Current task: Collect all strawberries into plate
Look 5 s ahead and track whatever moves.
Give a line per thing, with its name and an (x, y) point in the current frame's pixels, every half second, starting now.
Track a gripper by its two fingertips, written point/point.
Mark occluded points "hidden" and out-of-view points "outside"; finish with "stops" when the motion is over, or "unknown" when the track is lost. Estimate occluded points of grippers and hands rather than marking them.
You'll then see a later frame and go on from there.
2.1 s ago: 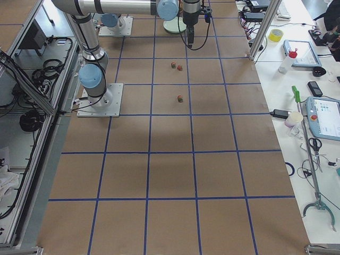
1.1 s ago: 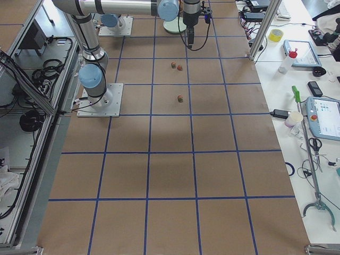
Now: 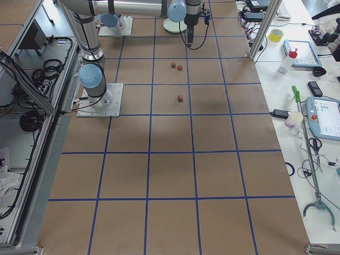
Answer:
red strawberry: (173, 65) (173, 65) (173, 65) (173, 65) (173, 65) (177, 56) (180, 49) (179, 48) (179, 47) hidden hidden
robot's right gripper: (189, 36)/(189, 46) (187, 43)/(186, 51) (179, 56)/(177, 63) (174, 60)/(172, 67) (174, 63)/(173, 66) (179, 55)/(178, 58) (180, 46)/(179, 49) (179, 44)/(178, 48) (184, 43)/(182, 51) (186, 59)/(185, 67) (181, 64)/(180, 71)

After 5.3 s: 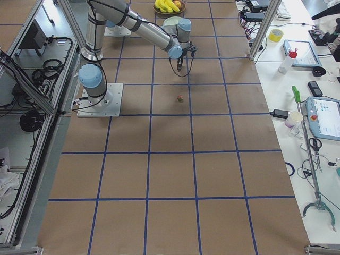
red strawberry: (180, 67) (178, 61) (177, 55) (176, 50) (176, 50) hidden hidden hidden hidden hidden hidden
red strawberry: (180, 98) (180, 98) (180, 98) (180, 98) (180, 98) (180, 98) (180, 98) (180, 98) (180, 98) (182, 95) (184, 91)
robot's right gripper: (180, 67)/(179, 70) (179, 54)/(178, 58) (176, 48)/(175, 51) (178, 45)/(177, 54) (187, 53)/(184, 62) (188, 71)/(185, 80) (182, 88)/(181, 96) (182, 91)/(181, 99) (181, 94)/(180, 101) (181, 97)/(180, 101) (184, 92)/(184, 96)

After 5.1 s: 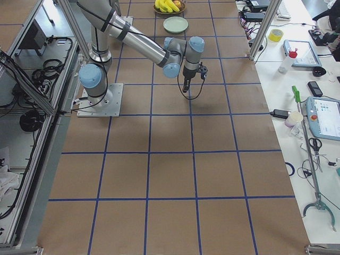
red strawberry: (184, 90) (182, 74) (183, 58) (184, 47) (184, 49) (185, 51) (187, 52) stops
robot's left gripper: outside outside outside outside outside outside outside outside outside outside (188, 3)/(190, 9)
robot's right gripper: (185, 90)/(185, 94) (183, 69)/(183, 73) (183, 54)/(183, 58) (185, 44)/(184, 48) (183, 43)/(182, 48) (183, 41)/(182, 49) (184, 40)/(182, 50) (185, 39)/(183, 49) (189, 37)/(187, 47) (188, 35)/(185, 45) (184, 28)/(181, 37)

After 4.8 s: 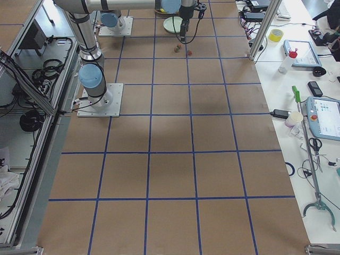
robot's left gripper: outside/(184, 3) (193, 13)/(194, 19) (196, 30)/(196, 35) (193, 41)/(193, 47) (190, 46)/(189, 52) (190, 47)/(189, 53) (191, 49)/(190, 53) (190, 51)/(190, 53) (194, 41)/(194, 43) (192, 21)/(192, 23) (182, 14)/(182, 16)
robot's right gripper: (186, 30)/(183, 40) (183, 28)/(180, 37) (185, 26)/(185, 35) stops

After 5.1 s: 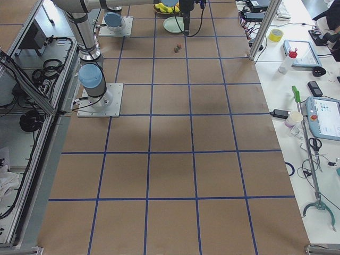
red strawberry: (179, 47) (179, 47) (179, 47) (179, 47) (179, 47) (179, 47) (179, 47) (179, 47) (179, 47) (182, 41) (187, 33)
red strawberry: hidden (175, 22) (173, 22) (170, 22) stops
robot's left gripper: (181, 14)/(181, 16) (177, 17)/(177, 19) (178, 14)/(179, 20) (185, 13)/(186, 19) (188, 23)/(190, 29) (184, 33)/(187, 39) (179, 38)/(183, 44) (178, 41)/(181, 47) (177, 44)/(180, 48) (178, 45)/(179, 48) (183, 39)/(184, 41)

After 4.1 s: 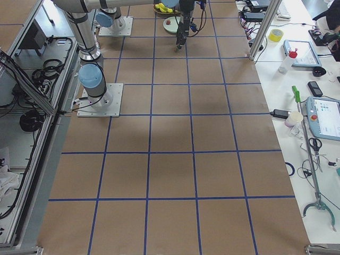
red strawberry: (179, 47) (183, 39) (188, 31) (188, 26) (184, 24) (181, 21) (179, 20) (179, 20) hidden hidden hidden
robot's left gripper: (177, 44)/(179, 48) (178, 45)/(179, 47) (185, 36)/(186, 39) (185, 20)/(186, 23) (178, 14)/(179, 17) (176, 16)/(176, 18) (178, 12)/(179, 19) (181, 22)/(183, 29) (182, 35)/(183, 41) (180, 41)/(178, 47) (177, 44)/(174, 49)

